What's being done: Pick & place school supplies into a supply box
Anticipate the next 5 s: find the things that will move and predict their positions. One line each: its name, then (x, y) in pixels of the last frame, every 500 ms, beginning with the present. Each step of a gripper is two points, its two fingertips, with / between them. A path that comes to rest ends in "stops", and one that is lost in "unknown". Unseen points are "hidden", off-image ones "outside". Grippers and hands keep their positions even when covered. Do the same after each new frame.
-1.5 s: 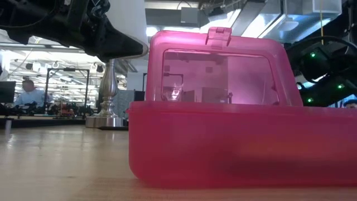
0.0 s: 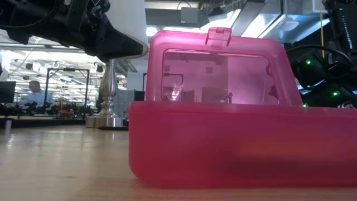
pink translucent supply box: (243, 114) (243, 114) (243, 114) (243, 114) (243, 114) (243, 114) (243, 114) (243, 116) (248, 116) (253, 115) (253, 115)
peach pen: hidden hidden hidden hidden (244, 56) (250, 35) (256, 14) (245, 59) hidden hidden hidden
robot's right gripper: (261, 134)/(262, 134) (260, 132)/(261, 132) (254, 124)/(255, 124) (244, 95)/(246, 96) (243, 46)/(243, 48) (233, 4)/(232, 7) outside (268, 63)/(263, 65) (270, 111)/(265, 112) (286, 108)/(276, 110) outside

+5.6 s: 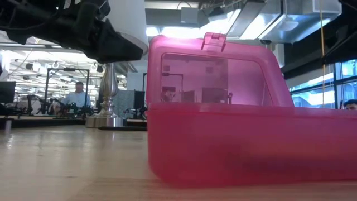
black pen: (126, 128) (126, 128) (126, 128) (126, 128) (126, 128) (126, 128) (126, 128) (126, 128) (126, 125) (135, 98) (149, 43)
robot's left gripper: (142, 56)/(143, 52) (141, 70)/(144, 67) (130, 94)/(133, 93) (119, 103)/(120, 103) (123, 107)/(124, 107) (123, 127)/(124, 127) (124, 134)/(125, 134) (125, 134)/(125, 134) (130, 126)/(130, 126) (142, 97)/(142, 97) (153, 44)/(153, 43)
robot's right gripper: (331, 55)/(325, 57) (329, 68)/(323, 71) stops

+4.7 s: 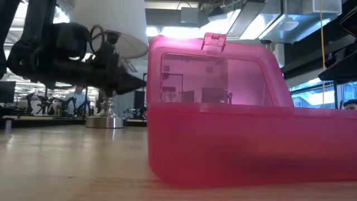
black pen: (139, 84) (156, 15) (212, 7) (262, 15) (284, 71) hidden hidden (237, 149) stops
robot's left gripper: (147, 83)/(147, 83) (157, 16)/(157, 15) outside (249, 8)/(251, 5) (271, 80)/(275, 77) (256, 111)/(265, 108) outside outside (136, 41)/(134, 36) (124, 60)/(123, 57) (128, 63)/(129, 60)
robot's right gripper: (327, 70)/(322, 73) (327, 70)/(322, 73) (327, 71)/(322, 73) (327, 71)/(322, 73) (328, 69)/(322, 72) (328, 69)/(322, 72) (325, 64)/(320, 68) (294, 61)/(293, 64) (280, 77)/(282, 79) (280, 89)/(284, 92) (266, 92)/(270, 95)

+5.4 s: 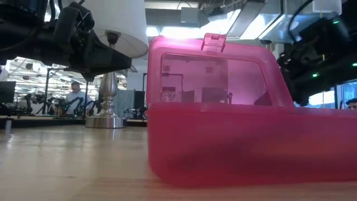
robot's right gripper: (253, 100)/(258, 102) (249, 119)/(255, 119) (242, 127)/(248, 127) (240, 133)/(246, 132) (244, 134)/(245, 134) (247, 130)/(248, 129) (249, 102)/(250, 102) (247, 42)/(248, 43) outside (302, 52)/(297, 54) (309, 102)/(303, 103)

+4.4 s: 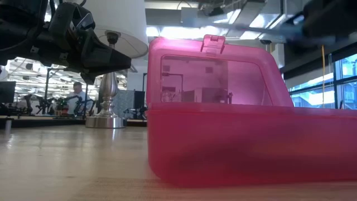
robot's left gripper: (131, 64)/(131, 61) (131, 64)/(131, 61) (131, 64)/(131, 61) (131, 64)/(131, 61) (131, 66)/(131, 59) (132, 68)/(131, 55) (149, 66)/(153, 57) (180, 19)/(182, 13) (181, 13)/(183, 5) (182, 8)/outside (190, 11)/outside
robot's right gripper: (302, 32)/(298, 34) (308, 101)/(303, 102) (324, 109)/(308, 110) outside outside/(353, 52) outside/(352, 53) outside/(352, 53) outside/(352, 55) outside/(353, 62) stops

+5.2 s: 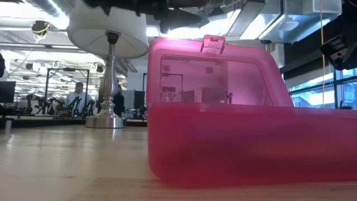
robot's left gripper: (201, 16)/(205, 2) (186, 38)/(189, 31) (198, 76)/(199, 74) (194, 110)/(193, 110) (191, 125)/(189, 127) (187, 127)/(186, 129) (185, 129)/(187, 131) (183, 131)/(188, 131) (178, 136)/(183, 137) (177, 137)/(180, 139) (180, 137)/(180, 138)
robot's right gripper: outside/(352, 62) outside/(352, 63) (348, 62)/(333, 67) (335, 62)/(322, 65) (317, 66)/(307, 68) (318, 66)/(309, 69) (323, 67)/(312, 70) stops

